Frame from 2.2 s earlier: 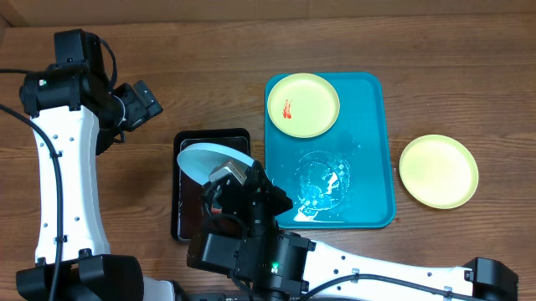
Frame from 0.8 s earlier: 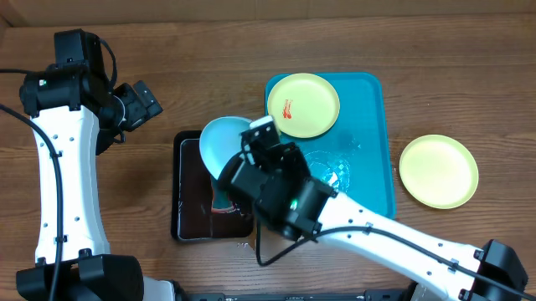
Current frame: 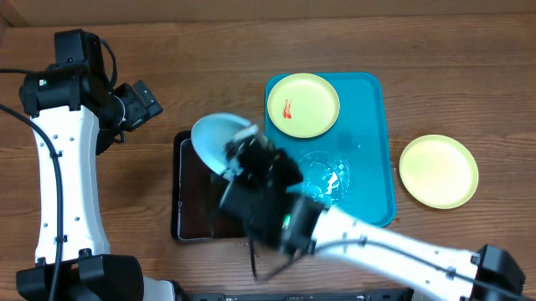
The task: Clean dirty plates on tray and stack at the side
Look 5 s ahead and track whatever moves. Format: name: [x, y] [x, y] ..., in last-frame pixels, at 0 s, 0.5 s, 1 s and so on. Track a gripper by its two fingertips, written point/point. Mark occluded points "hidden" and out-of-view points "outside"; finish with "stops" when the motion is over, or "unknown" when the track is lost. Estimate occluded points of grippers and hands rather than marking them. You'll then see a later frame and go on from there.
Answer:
light blue plate: [224, 145] [338, 100] [414, 147] [440, 148] [440, 158] [439, 171] stops
yellow plate: [303, 105] [303, 105] [303, 105] [303, 105] [303, 105] [303, 105] [303, 105] [303, 111] [307, 118] [326, 126] [324, 167]
robot's right gripper: [278, 141]/[278, 141] [381, 119]/[381, 119] [456, 183]/[456, 183] [461, 184]/[461, 185] [470, 186]/[470, 186] [451, 175]/[465, 191] [348, 100]/[371, 101] [332, 107]/[351, 107] [341, 117]/[342, 117] [374, 137]/[374, 137] [357, 171]/[368, 174]

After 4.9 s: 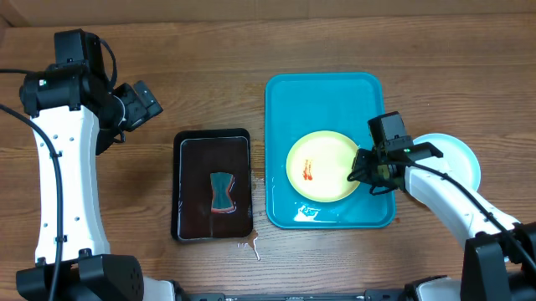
green and orange sponge: [222, 192] [222, 192] [222, 192] [222, 193] [211, 175] [210, 180] [231, 163] [271, 135] [288, 150] [304, 165] [302, 168]
robot's left gripper: [114, 139]/[153, 111] [173, 145]/[203, 134] [210, 185]/[231, 180] [220, 192]/[221, 191] [208, 165]/[208, 165] [208, 169]/[208, 169] [211, 156]/[212, 156] [302, 129]/[302, 129] [322, 152]/[323, 152] [320, 165]/[320, 165] [293, 161]/[294, 161]
robot's right gripper: [362, 172]/[363, 172] [368, 149]/[384, 152] [369, 155]/[385, 158] [369, 155]/[385, 158] [378, 157]/[399, 164] [364, 167]/[382, 171] [365, 159]/[382, 164] [361, 164]/[369, 166] [358, 169]/[358, 169] stops

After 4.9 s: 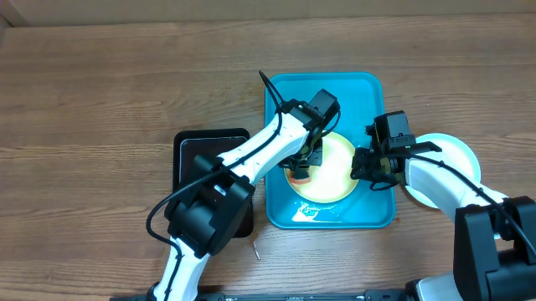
yellow plate: [322, 167] [322, 167] [322, 167] [322, 167] [322, 167] [322, 167] [323, 169] [326, 174] [299, 172] [264, 168] [229, 165]
green and orange sponge: [300, 169] [308, 162] [322, 176] [307, 171] [291, 159] [249, 148] [205, 160] [213, 181] [214, 185] stops
robot's left gripper: [296, 162]/[296, 162] [315, 158]/[315, 158] [328, 174]/[329, 174] [302, 173]/[302, 173] [290, 157]/[290, 157] [226, 125]/[226, 125] [209, 176]/[209, 176] [189, 182]/[221, 173] [125, 120]/[166, 94] [122, 127]/[164, 100] [122, 127]/[164, 100]
robot's right gripper: [358, 170]/[358, 170] [358, 170]/[358, 170] [358, 171]/[358, 171] [358, 171]/[358, 171] [358, 171]/[358, 171] [358, 171]/[358, 171] [358, 172]/[358, 172] [361, 181]/[361, 181] [321, 147]/[322, 147] [267, 167]/[267, 167] [269, 163]/[269, 163]

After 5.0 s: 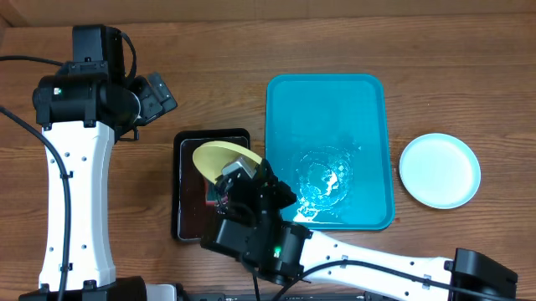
yellow plate: [229, 165] [227, 168] [224, 171] [223, 172] [223, 172] [224, 170] [270, 115] [426, 110] [444, 157] [440, 171] [441, 171]
robot's right gripper: [269, 163]/[269, 163] [256, 169]/[257, 169] [257, 168]/[257, 168] [257, 168]/[257, 168] [257, 168]/[257, 168] [259, 166]/[259, 166] [310, 114]/[310, 114] [483, 130]/[483, 130] [462, 197]/[462, 198] [444, 169]/[457, 187] [358, 164]/[392, 160]

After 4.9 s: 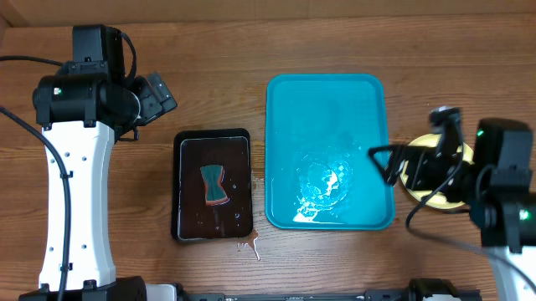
robot's left gripper: [122, 127]/[164, 100] [122, 127]/[164, 100] [122, 127]/[164, 100] [122, 127]/[164, 100] [122, 127]/[164, 100] [122, 127]/[164, 100] [125, 127]/[167, 101] [135, 125]/[183, 106] [127, 167]/[174, 160] [144, 172]/[186, 168] [153, 180]/[193, 175]
robot's right gripper: [369, 154]/[403, 155] [356, 158]/[392, 147] [387, 165]/[437, 149] [381, 179]/[427, 167] [377, 175]/[422, 164] stops

